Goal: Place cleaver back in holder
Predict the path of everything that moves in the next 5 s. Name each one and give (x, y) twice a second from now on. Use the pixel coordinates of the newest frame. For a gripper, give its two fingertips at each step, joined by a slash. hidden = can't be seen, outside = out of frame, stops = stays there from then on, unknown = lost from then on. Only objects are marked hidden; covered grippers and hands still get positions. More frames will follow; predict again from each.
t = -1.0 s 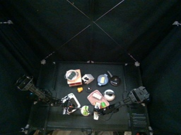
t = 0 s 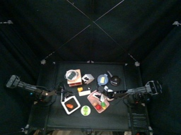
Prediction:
toy cleaver with black handle: (83, 93) (84, 88) (81, 81) (76, 77) (76, 78) (76, 78) (76, 78) (77, 77) (79, 78) stops
left gripper: (76, 93)/(76, 94) (77, 88)/(77, 89) (74, 81)/(74, 82) (71, 77)/(70, 79) (71, 79)/(70, 80) (71, 78)/(70, 80) (72, 78)/(71, 80) (73, 77)/(72, 79) (74, 78)/(73, 80) (75, 78)/(74, 79) (75, 77)/(75, 79)
right gripper: (94, 96)/(95, 95) (97, 88)/(98, 87) (99, 83)/(99, 82) (98, 82)/(98, 81) (97, 80)/(97, 79) (94, 79)/(95, 77) (92, 78)/(92, 75) stops

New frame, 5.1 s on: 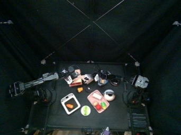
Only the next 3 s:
toy cleaver with black handle: (80, 78) (80, 77) (81, 77) (82, 77) (84, 78) stops
left gripper: (76, 77)/(75, 79) (76, 77)/(75, 78) (77, 76)/(76, 78) (78, 76)/(77, 77) (80, 76)/(79, 77) stops

